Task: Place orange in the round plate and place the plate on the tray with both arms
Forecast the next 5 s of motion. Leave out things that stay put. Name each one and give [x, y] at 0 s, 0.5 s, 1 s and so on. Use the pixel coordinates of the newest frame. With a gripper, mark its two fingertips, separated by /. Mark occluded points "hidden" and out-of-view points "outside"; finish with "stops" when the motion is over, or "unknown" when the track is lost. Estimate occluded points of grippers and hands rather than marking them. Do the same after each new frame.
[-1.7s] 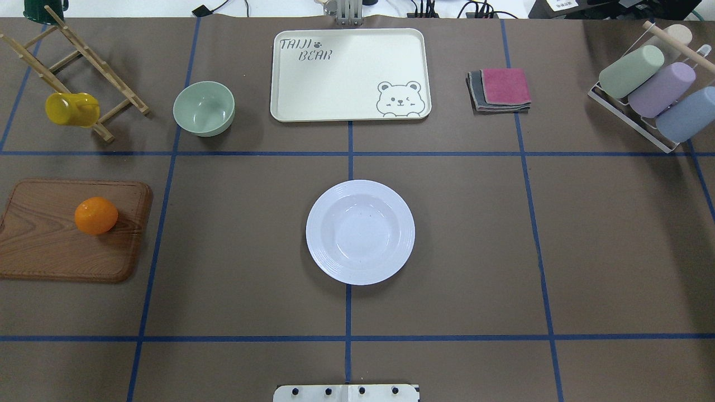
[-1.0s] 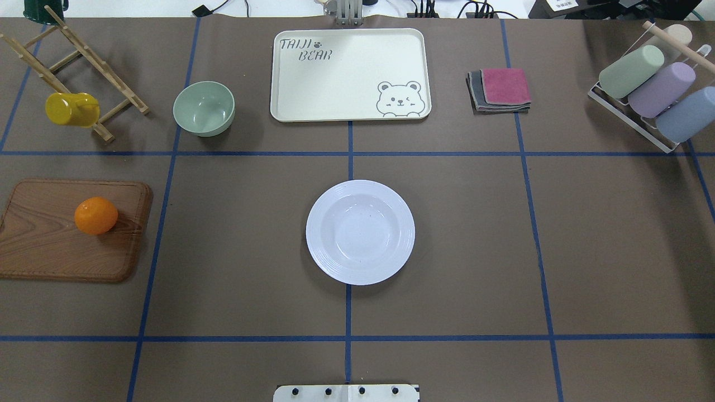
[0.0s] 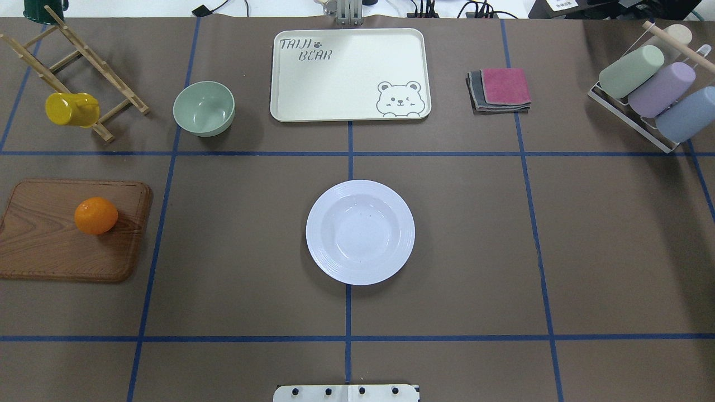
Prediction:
orange: [96, 216] [96, 216] [96, 216] [96, 216] [96, 216] [96, 216] [97, 216] [118, 206] [182, 180] [292, 202] [357, 225]
robot's left gripper: outside [23, 148]/[65, 157] [72, 178]/[113, 188] [75, 195]/[115, 206] [74, 203]/[114, 215] [74, 207]/[114, 218] [79, 211]/[117, 223] [97, 205]/[130, 216] [170, 177]/[207, 186] [280, 200]/[318, 205] [344, 229]/[379, 233]

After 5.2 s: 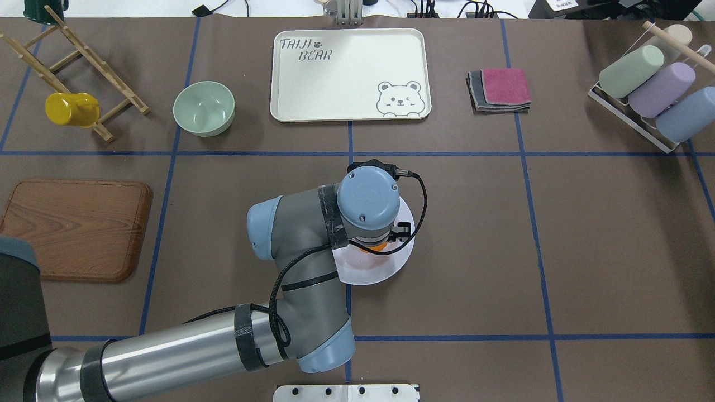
robot's left gripper: [351, 234]/[385, 237] [348, 228]/[389, 233] [271, 171]/[314, 183] [112, 101]/[153, 124] outside outside outside outside outside stops
robot's right gripper: outside outside outside [709, 114]/outside [635, 98]/[648, 137] [541, 137]/[552, 174] [478, 208]/[490, 236] [439, 231]/[452, 256] [410, 236]/[421, 256] [399, 240]/[409, 257] [387, 245]/[394, 259]

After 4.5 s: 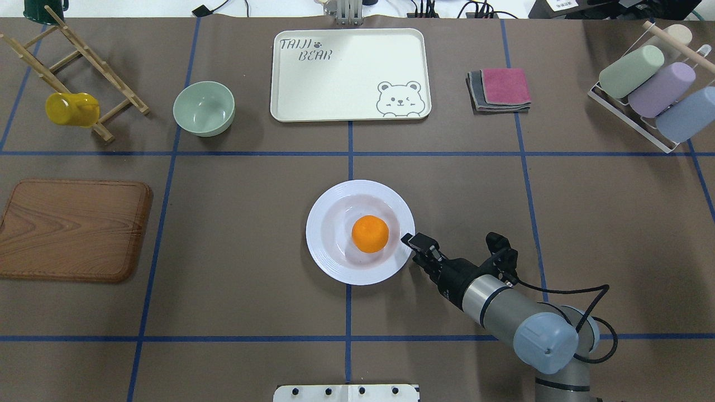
orange: [370, 233] [366, 226] [362, 218] [358, 210] [357, 151] [360, 83] [357, 55] [355, 42] [356, 52] [356, 58] [354, 68]
white round plate: [360, 231] [356, 225] [353, 218] [350, 212] [356, 165] [365, 107] [358, 76] [352, 59] [351, 70] stops
robot's right gripper: [399, 239]/[409, 257] [387, 245]/[395, 258] [385, 251]/[388, 258] [381, 231]/[382, 234] [387, 189]/[387, 191] [394, 129]/[394, 131] [381, 79]/[381, 81] [366, 79]/[366, 81] [361, 89]/[362, 100] [353, 98]/[368, 131] [393, 86]/[423, 115]

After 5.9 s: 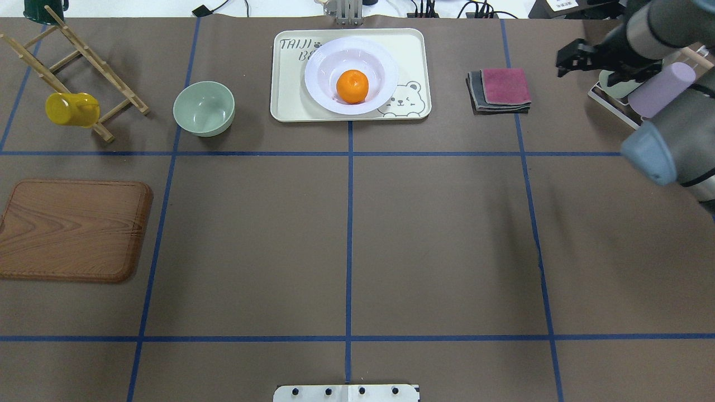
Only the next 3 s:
robot's right gripper: [583, 75]/[628, 82] outside outside outside outside stops

